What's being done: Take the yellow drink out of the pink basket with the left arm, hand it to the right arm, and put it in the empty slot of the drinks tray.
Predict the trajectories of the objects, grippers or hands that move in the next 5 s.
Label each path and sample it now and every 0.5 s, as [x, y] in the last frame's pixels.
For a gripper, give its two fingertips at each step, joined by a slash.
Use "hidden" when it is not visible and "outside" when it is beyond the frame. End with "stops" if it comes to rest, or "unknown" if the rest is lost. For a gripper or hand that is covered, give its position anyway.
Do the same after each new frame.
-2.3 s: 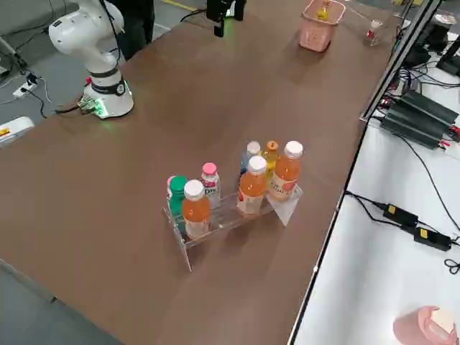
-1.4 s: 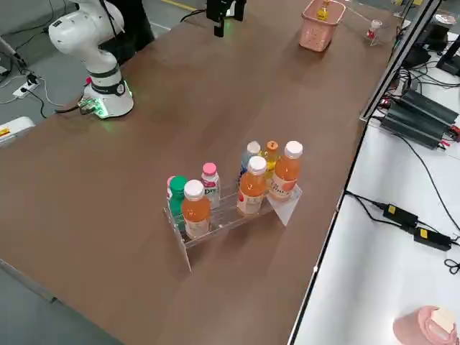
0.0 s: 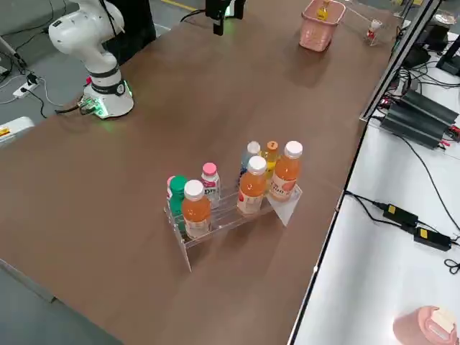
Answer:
robot's left gripper: outside outside outside [357, 1]/outside [354, 6]/outside [349, 10]/[350, 4] [344, 15]/[344, 9] [341, 16]/[342, 11] [338, 17]/[339, 11] stops

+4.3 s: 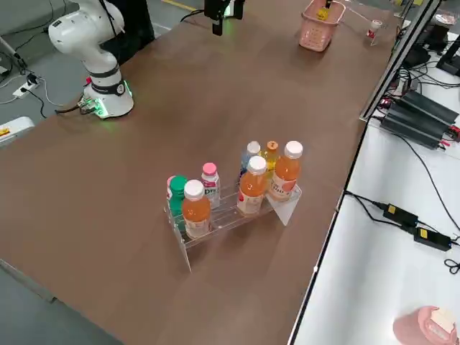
yellow drink bottle: [320, 23] [320, 23] [320, 23] [320, 23] [320, 23] [323, 20] [327, 17] [330, 14] [331, 9] [332, 3] [332, 0]
robot's left gripper: [338, 15]/[338, 9] [337, 15]/[338, 10] [337, 15]/[337, 11] [337, 15]/[337, 11] [337, 14]/[337, 12] [337, 14]/[337, 12] [338, 14]/[338, 12] [347, 6]/[347, 4] outside outside outside

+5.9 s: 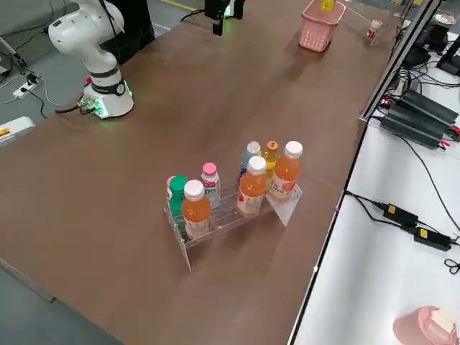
yellow drink bottle: [329, 1] [320, 7] [311, 14] [302, 24] [294, 38] [287, 51] [285, 59] [284, 67] stops
robot's left gripper: outside outside outside [319, 7]/[319, 5] [308, 21]/[308, 18] [301, 39]/[301, 37] [297, 50]/[297, 47] [295, 55]/[295, 52] [295, 57]/[296, 53] [299, 49]/[299, 41] outside

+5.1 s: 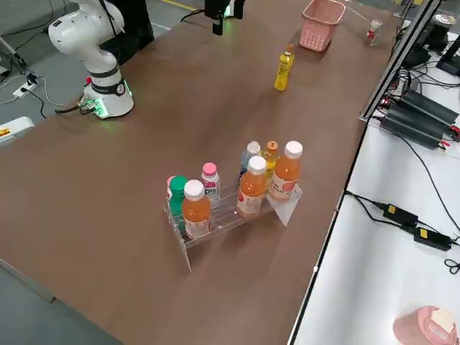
robot's right gripper: [219, 34]/[238, 20] [219, 34]/[238, 19] [220, 27]/[239, 13] [218, 26]/[238, 12] [227, 17]/[242, 2] outside [268, 5]/outside [283, 25]/[289, 14] [286, 40]/[293, 30] [289, 49]/[295, 40] [288, 51]/[292, 44]

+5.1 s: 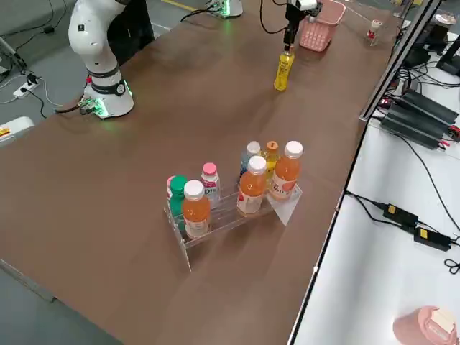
yellow drink bottle: [285, 68] [285, 68] [285, 68] [285, 68] [285, 69] [284, 66] [279, 54] [266, 60] [249, 78] [233, 91] [216, 101]
robot's right gripper: [288, 51]/[293, 44] [290, 55]/[294, 48] [290, 55]/[294, 49] [289, 55]/[292, 49] [289, 55]/[292, 51] [291, 55]/[293, 51] [288, 33]/[291, 30] [277, 34]/[281, 31] [253, 54]/[261, 51] [238, 64]/[248, 61] [215, 74]/[226, 71]

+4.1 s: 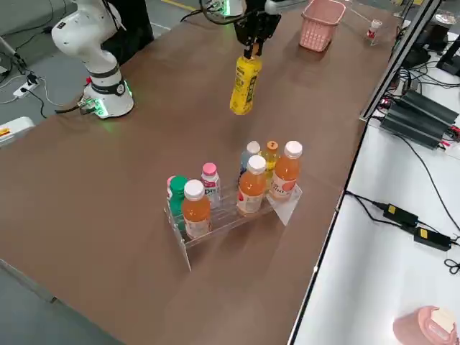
yellow drink bottle: [246, 82] [229, 93] [213, 104] [218, 125] [226, 145] [227, 159] [231, 164] [233, 171] [232, 178] [231, 184] [231, 185]
robot's right gripper: [249, 58]/[257, 55] [235, 65]/[245, 62] [211, 77]/[222, 74] [213, 102]/[224, 97] [223, 122]/[235, 117] [224, 138]/[235, 132] [229, 145]/[241, 140] [232, 150]/[243, 145] [230, 167]/[241, 162] stops

